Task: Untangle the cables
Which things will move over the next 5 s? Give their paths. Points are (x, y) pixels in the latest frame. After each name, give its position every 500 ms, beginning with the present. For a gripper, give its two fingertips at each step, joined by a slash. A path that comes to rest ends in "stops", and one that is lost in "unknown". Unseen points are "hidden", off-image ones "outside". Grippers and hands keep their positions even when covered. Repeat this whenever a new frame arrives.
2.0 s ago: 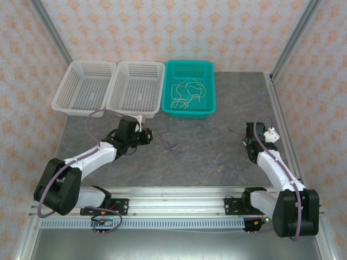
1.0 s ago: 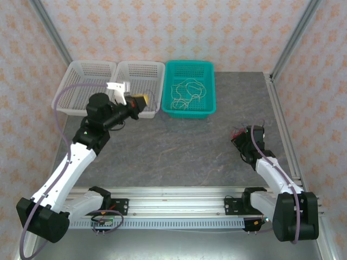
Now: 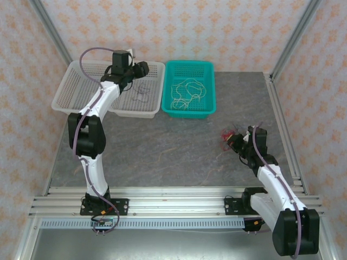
purple cable: (230, 136) (209, 140) (164, 151) (175, 150) (179, 152) (182, 144) (186, 136) (178, 129) (163, 104) (150, 69) (147, 79)
purple cable: (228, 140) (208, 142) (164, 152) (179, 154) (182, 154) (206, 149) (230, 143) (238, 138) (233, 136) (228, 138) (226, 138)
red cable: (227, 139) (207, 139) (166, 147) (188, 150) (188, 147) (212, 145) (235, 142) (241, 138) (234, 135) (229, 136) (226, 137)
red cable: (228, 136) (208, 137) (166, 145) (188, 148) (188, 146) (212, 144) (236, 142) (242, 138) (235, 134) (230, 134) (227, 136)
robot's left gripper: (137, 69)/(146, 67) (153, 66)/(163, 67) (156, 90)/(165, 95) (159, 119)/(169, 124) (172, 143)/(178, 145) (178, 137)/(178, 137) (163, 127)/(163, 127) (154, 124)/(154, 124) (152, 86)/(152, 86) (139, 52)/(139, 52) (130, 74)/(140, 72)
robot's right gripper: (230, 139)/(230, 139) (213, 136)/(213, 136) (174, 143)/(174, 143) (193, 148)/(193, 148) (193, 145)/(193, 145) (196, 144)/(196, 144) (241, 149)/(241, 149) (254, 148)/(254, 148) (236, 138)/(236, 138) (233, 136)/(233, 136) (233, 136)/(233, 136)

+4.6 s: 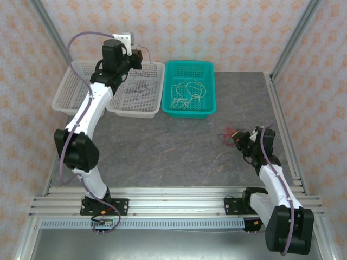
purple cable: (147, 67) (147, 82) hidden (147, 92) stops
purple cable: (228, 138) (225, 138) (219, 134) (207, 127) (203, 122) (205, 123) (206, 123) (208, 126) (204, 133) (195, 134) (184, 138)
red cable: (229, 136) (226, 137) (219, 133) (207, 127) (204, 120) (209, 120) (215, 119) (228, 125) (253, 140) (260, 144) (260, 145)
red cable: (230, 134) (227, 136) (219, 132) (208, 124) (204, 118) (212, 117) (219, 117) (232, 122) (255, 136) hidden hidden
robot's left gripper: (139, 52)/(139, 52) (128, 78)/(139, 75) (149, 78)/(162, 81) (166, 118)/(175, 123) (194, 125)/(199, 130) (208, 120)/(211, 124) (205, 124)/(205, 124) (184, 126)/(184, 126) (153, 121)/(153, 121) (129, 122)/(129, 122) (111, 129)/(111, 129)
robot's right gripper: (234, 136)/(234, 136) (233, 136)/(233, 136) (222, 132)/(222, 132) (210, 122)/(210, 122) (205, 116)/(205, 116) (205, 110)/(205, 110) (211, 110)/(211, 110) (239, 126)/(239, 126) (264, 140)/(264, 140) (273, 150)/(273, 150) (273, 153)/(273, 153)

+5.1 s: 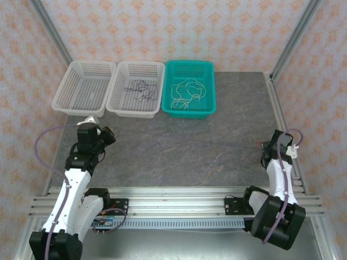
purple cable: (182, 139) (160, 137) (138, 135) (139, 118) (131, 58) (134, 68) (137, 77) (140, 86) (143, 92) stops
red cable: (260, 145) (239, 145) (218, 145) stops
robot's left gripper: (109, 131)/(109, 131) (116, 110)/(116, 110) (113, 103)/(113, 103) (122, 84)/(122, 84) (112, 4)/(112, 4) outside (123, 26)/(123, 26) (132, 69)/(137, 66) (125, 58)/(140, 53) (181, 105)/(197, 108) (182, 121)/(196, 123)
robot's right gripper: (271, 151)/(271, 151) (249, 133)/(251, 136) (228, 129)/(236, 135) (210, 136)/(220, 140) (209, 132)/(218, 136) (209, 131)/(219, 135) (209, 132)/(219, 136) (210, 132)/(219, 137) (218, 125)/(228, 131) (226, 127)/(235, 134) (216, 146)/(218, 147)

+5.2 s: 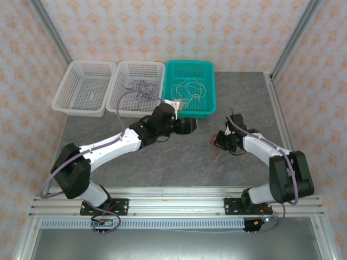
red cable: (216, 142) (198, 136) (190, 127) (190, 121) (191, 116) (183, 112) (143, 93) hidden hidden hidden (92, 100)
robot's left gripper: (182, 121)/(195, 122) (182, 117)/(191, 115) (186, 118)/(188, 117) (189, 114)/(189, 114) (162, 104)/(162, 104) (140, 99)/(140, 99) (109, 65)/(109, 65) (67, 72)/(67, 72) (50, 68)/(50, 68) (77, 86)/(90, 79) (87, 73)/(100, 61)
robot's right gripper: (217, 144)/(217, 144) (201, 141)/(201, 141) (193, 131)/(193, 131) (193, 123)/(193, 123) (215, 124)/(215, 124) (231, 126)/(231, 126) (177, 96)/(177, 96) (132, 83)/(133, 83) (128, 94)/(142, 90) (152, 94)/(167, 88) (182, 90)/(199, 84)

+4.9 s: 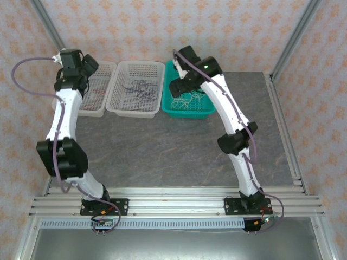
red cable: hidden hidden (237, 137) (237, 133) (235, 127) (223, 119) (210, 111) (199, 104) (198, 103) (200, 101) (198, 97)
robot's left gripper: (76, 75)/(89, 62) (156, 89)/(171, 89) (186, 116)/(200, 123) (186, 116)/(199, 123) (186, 118)/(199, 124) (183, 113)/(196, 120) (194, 108)/(201, 115) (188, 103)/(194, 107) (186, 100)/(194, 106) (188, 101)/(188, 101) (160, 95)/(160, 95)
robot's right gripper: (176, 92)/(192, 85) (225, 107)/(246, 109) (242, 131)/(258, 142) (244, 134)/(249, 136) (246, 135)/(246, 135) (237, 113)/(237, 113) (213, 111)/(213, 111) (211, 112)/(211, 112) (209, 112)/(209, 112) (210, 110)/(210, 110) (243, 109)/(243, 109)

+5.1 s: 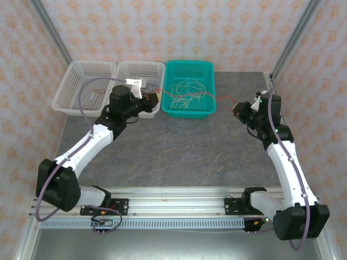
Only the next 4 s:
red cable: (195, 96) (133, 37) (78, 38) (89, 82) (90, 93) (88, 96) stops
robot's left gripper: (158, 94)/(158, 94) (109, 53)/(109, 53) (60, 49)/(60, 48) (68, 82)/(74, 76) (78, 87)/(93, 74) (93, 130)/(113, 122) (89, 127)/(109, 123) (106, 123)/(124, 122) (106, 122)/(125, 121)
robot's right gripper: (235, 107)/(236, 108) (209, 98)/(218, 102) (212, 101)/(221, 107) (216, 102)/(225, 108) (231, 108)/(244, 117) (245, 124)/(263, 132) (240, 119)/(258, 126) stops

